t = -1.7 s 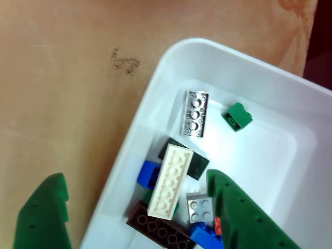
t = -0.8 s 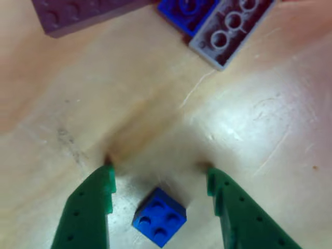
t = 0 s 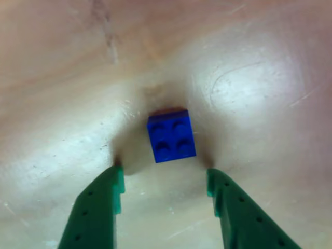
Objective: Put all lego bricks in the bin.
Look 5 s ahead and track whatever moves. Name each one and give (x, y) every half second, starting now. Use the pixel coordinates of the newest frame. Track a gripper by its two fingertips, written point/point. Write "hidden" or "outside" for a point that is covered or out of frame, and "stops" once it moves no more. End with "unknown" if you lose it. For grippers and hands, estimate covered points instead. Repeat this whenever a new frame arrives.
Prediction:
small square blue lego brick: (172, 136) (168, 165) (186, 168) (178, 152) hidden hidden hidden hidden hidden hidden hidden
long dark gray lego brick: hidden hidden (53, 2) hidden (91, 125) (128, 109) (187, 196) (188, 196) hidden hidden hidden
small square blue lego brick: hidden hidden hidden hidden (133, 109) (176, 61) (220, 129) (108, 81) (102, 90) (97, 98) (91, 111)
light gray 2x4 lego brick: hidden (257, 3) (168, 1) hidden (159, 104) (213, 37) (249, 92) (119, 54) (122, 66) (124, 79) (126, 95)
small square red lego brick: hidden hidden hidden hidden (184, 58) hidden (232, 9) (103, 7) (120, 15) (137, 24) (153, 35)
tiny black lego brick: hidden hidden hidden hidden (113, 85) (125, 37) (137, 106) (39, 58) (39, 45) (38, 33) (37, 25)
blue 2x4 lego brick: hidden hidden hidden hidden (170, 17) hidden hidden hidden hidden hidden (150, 3)
white plastic bin: hidden hidden (310, 228) (215, 154) hidden hidden hidden hidden hidden hidden hidden
green gripper: (119, 167)/(211, 169) (126, 167)/(211, 169) (159, 168)/(212, 171) (120, 167)/(211, 170) (57, 174)/(211, 169) (86, 169)/(211, 169) (162, 168)/(212, 169) (164, 168)/(212, 170) (120, 171)/(212, 169) (75, 175)/(211, 169) (34, 178)/(211, 169)

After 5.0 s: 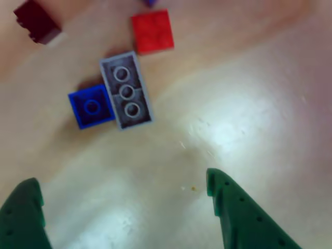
small square blue lego brick: (92, 106) (108, 159) (127, 185) (138, 190) (161, 190) (224, 190) hidden hidden hidden hidden hidden
light gray 2x4 lego brick: (127, 90) (146, 144) (166, 170) (178, 177) (187, 173) (175, 149) hidden hidden hidden hidden hidden
small square red lego brick: (153, 32) (175, 83) (192, 108) (147, 93) (86, 67) hidden (9, 142) (82, 150) (159, 174) (176, 210) (159, 199)
tiny black lego brick: (37, 22) (56, 68) (67, 92) (37, 97) (2, 97) hidden hidden hidden (52, 215) (39, 215) (29, 158)
blue 2x4 lego brick: (150, 2) (182, 24) (200, 41) (142, 38) (65, 30) hidden hidden (56, 104) (133, 97) (135, 83) (136, 22)
white plastic bin: hidden hidden hidden hidden hidden (182, 184) (296, 222) hidden hidden hidden hidden
green gripper: (34, 178)/(211, 169) (55, 173)/(211, 169) (89, 168)/(211, 169) (111, 167)/(211, 169) (109, 168)/(212, 169) (38, 180)/(211, 170) (96, 170)/(211, 169) (101, 167)/(211, 168) (130, 169)/(211, 168) (166, 169)/(211, 168) (105, 167)/(211, 168)

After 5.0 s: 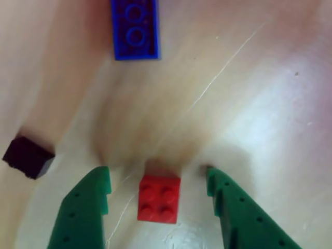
small square red lego brick: (159, 199) (188, 180) (184, 183) (166, 193) hidden hidden hidden hidden hidden hidden hidden
tiny black lego brick: (29, 158) (64, 124) hidden hidden hidden hidden (148, 141) (180, 179) (195, 178) hidden hidden
blue 2x4 lego brick: (136, 22) (188, 9) hidden hidden hidden hidden (271, 86) (252, 118) (188, 107) (117, 119) (45, 131)
white plastic bin: hidden hidden (286, 198) (196, 192) hidden hidden hidden hidden hidden hidden (317, 233)
green gripper: (105, 167)/(211, 168) (164, 168)/(212, 169) (144, 169)/(212, 170) (68, 172)/(211, 170) (74, 171)/(211, 169) (80, 169)/(212, 169) (111, 167)/(212, 169) (160, 166)/(212, 169) (159, 169)/(212, 170) (117, 170)/(212, 169) (75, 171)/(211, 169)

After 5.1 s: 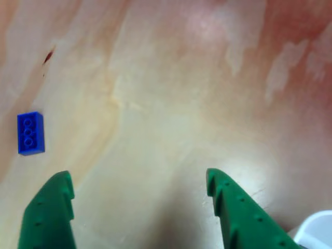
long white lego brick: hidden hidden hidden hidden hidden (137, 131) (186, 96) (266, 147) (318, 161) (261, 29) hidden
small square blue lego brick: hidden hidden hidden hidden hidden hidden (171, 109) hidden hidden (255, 62) hidden
long dark gray lego brick: hidden hidden hidden hidden hidden hidden (223, 53) hidden hidden (305, 63) hidden
small square blue lego brick: hidden hidden hidden hidden hidden (237, 129) (275, 81) hidden hidden (326, 85) hidden
light gray 2x4 lego brick: hidden hidden hidden hidden hidden (185, 79) (215, 15) hidden hidden hidden hidden
small square red lego brick: hidden hidden hidden hidden hidden (100, 153) (146, 112) (246, 141) (308, 139) (216, 15) hidden
tiny black lego brick: hidden hidden hidden hidden hidden hidden (162, 168) (228, 189) (262, 186) (167, 84) (247, 33)
blue 2x4 lego brick: (31, 133) (76, 135) (121, 138) (163, 150) (188, 163) (179, 160) (187, 158) (242, 169) (266, 156) (163, 49) hidden
white plastic bin: (317, 233) hidden hidden hidden hidden (171, 151) (206, 127) (260, 160) (291, 173) (228, 104) (259, 115)
green gripper: (66, 172)/(211, 169) (68, 171)/(211, 169) (70, 170)/(211, 169) (117, 169)/(212, 169) (164, 168)/(213, 171) (121, 172)/(212, 172) (81, 174)/(211, 170) (144, 172)/(211, 169) (167, 172)/(211, 169) (32, 181)/(211, 171) (160, 170)/(211, 171)

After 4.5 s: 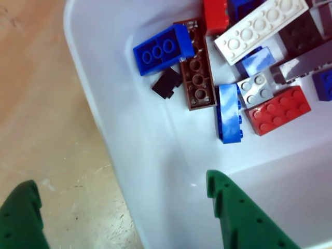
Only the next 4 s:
long white lego brick: (261, 29) hidden (306, 6) hidden hidden hidden hidden hidden hidden
small square blue lego brick: (255, 62) hidden (320, 22) hidden hidden hidden hidden hidden hidden
tiny black lego brick: (167, 84) (247, 33) (242, 29) hidden hidden hidden hidden hidden hidden
blue 2x4 lego brick: (163, 49) hidden (213, 13) hidden hidden hidden hidden hidden hidden
white plastic bin: (228, 104) (259, 115) (261, 115) hidden hidden hidden hidden hidden hidden
green gripper: (32, 181)/(211, 171) (160, 170)/(211, 171) (184, 174)/(211, 172) (153, 175)/(211, 171) (104, 176)/(211, 170) (54, 178)/(211, 169) (35, 179)/(211, 169) stops

